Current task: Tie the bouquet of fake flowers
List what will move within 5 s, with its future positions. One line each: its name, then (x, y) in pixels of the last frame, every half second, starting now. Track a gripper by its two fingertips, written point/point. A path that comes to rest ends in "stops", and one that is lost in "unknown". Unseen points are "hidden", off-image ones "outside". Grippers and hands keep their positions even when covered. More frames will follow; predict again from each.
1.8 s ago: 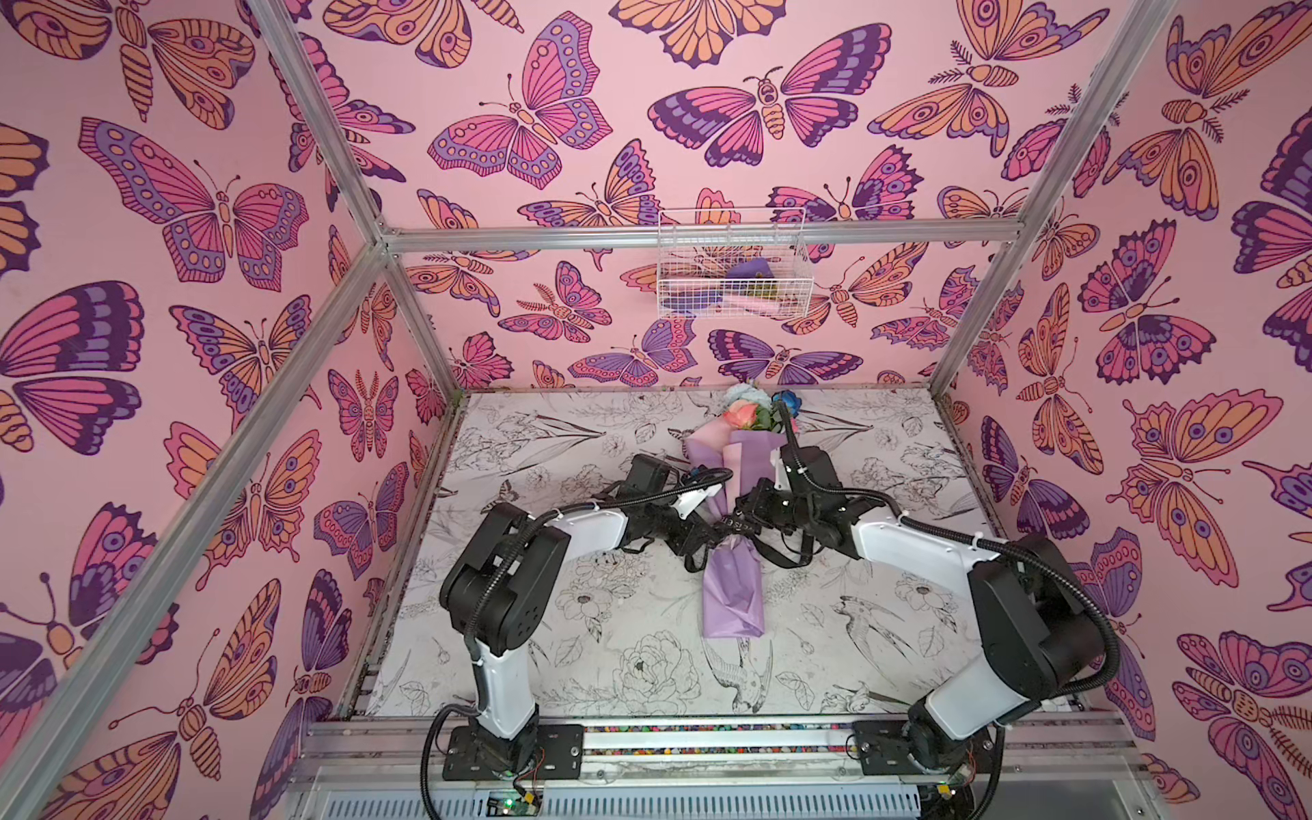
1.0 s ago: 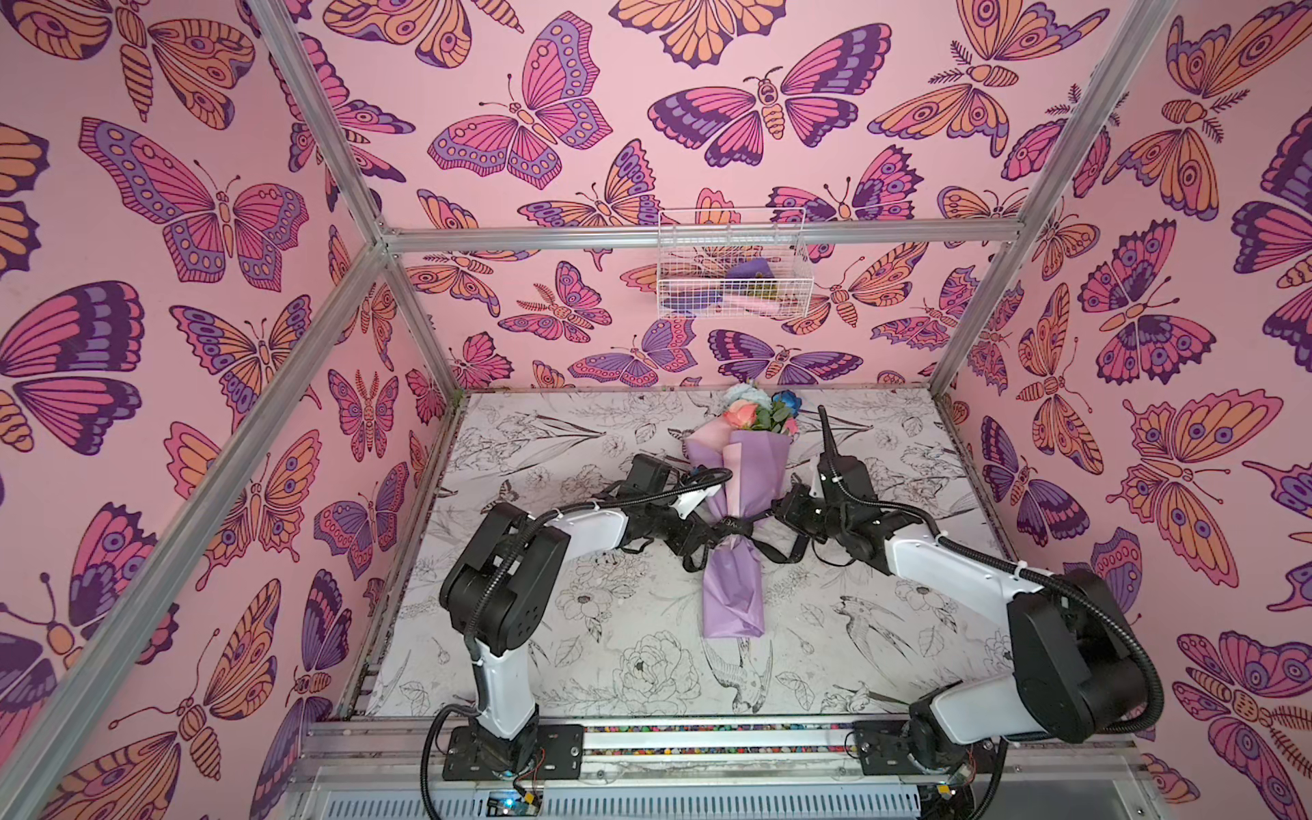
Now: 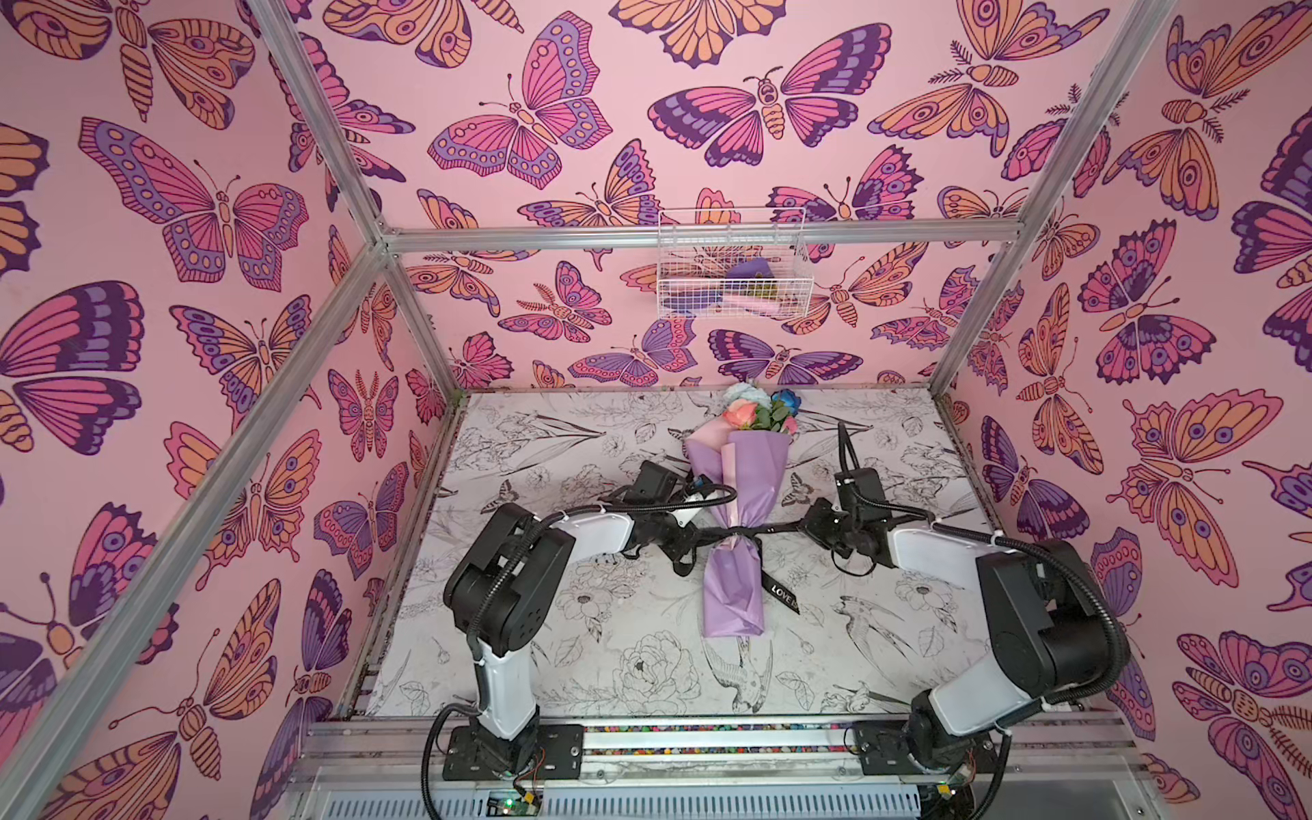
robot's right gripper: (804, 524)/(805, 525) (803, 518)/(804, 519) (806, 508)/(807, 508) (813, 509)/(814, 510) (800, 493)/(811, 504) (790, 493)/(799, 505) (769, 499)/(778, 510) (758, 493)/(765, 502) (755, 498)/(756, 499) (767, 498)/(768, 498) (785, 501)/(786, 502)

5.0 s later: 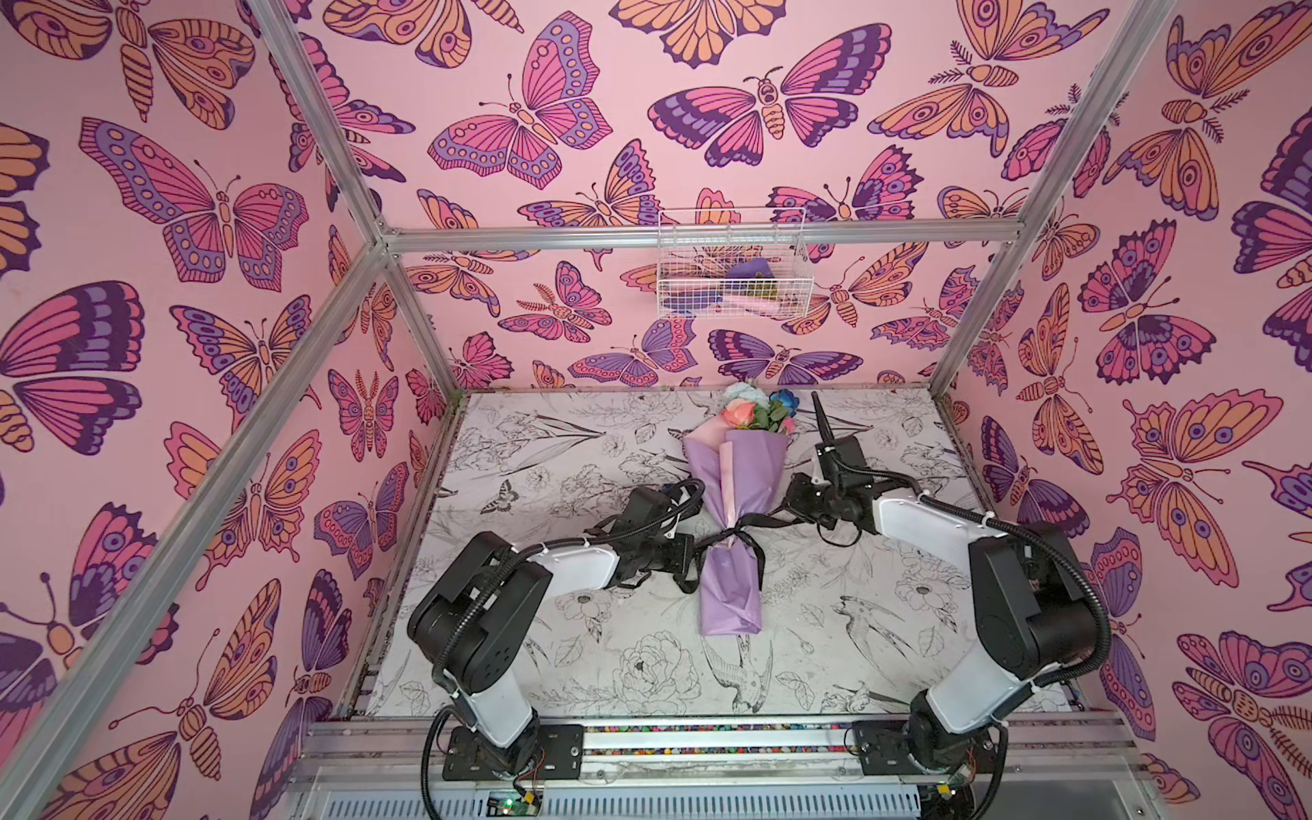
robot's left gripper: (691, 553)/(692, 553) (688, 548)/(690, 548) (690, 548)/(691, 548) (694, 550)/(695, 550) (695, 552)/(696, 552) (696, 553)/(697, 553) (700, 551)/(701, 551) (690, 549)/(709, 548) (588, 499)/(637, 496) (479, 524)/(534, 507) (507, 525)/(559, 521)
robot's right gripper: (785, 501)/(786, 502) (791, 501)/(792, 502) (791, 491)/(800, 497) (768, 507)/(783, 512) (729, 535)/(749, 534) (728, 541)/(745, 538) (744, 538)/(745, 538) (765, 554)/(781, 551) (844, 525)/(886, 532) (903, 514)/(966, 534) (909, 512)/(970, 532)

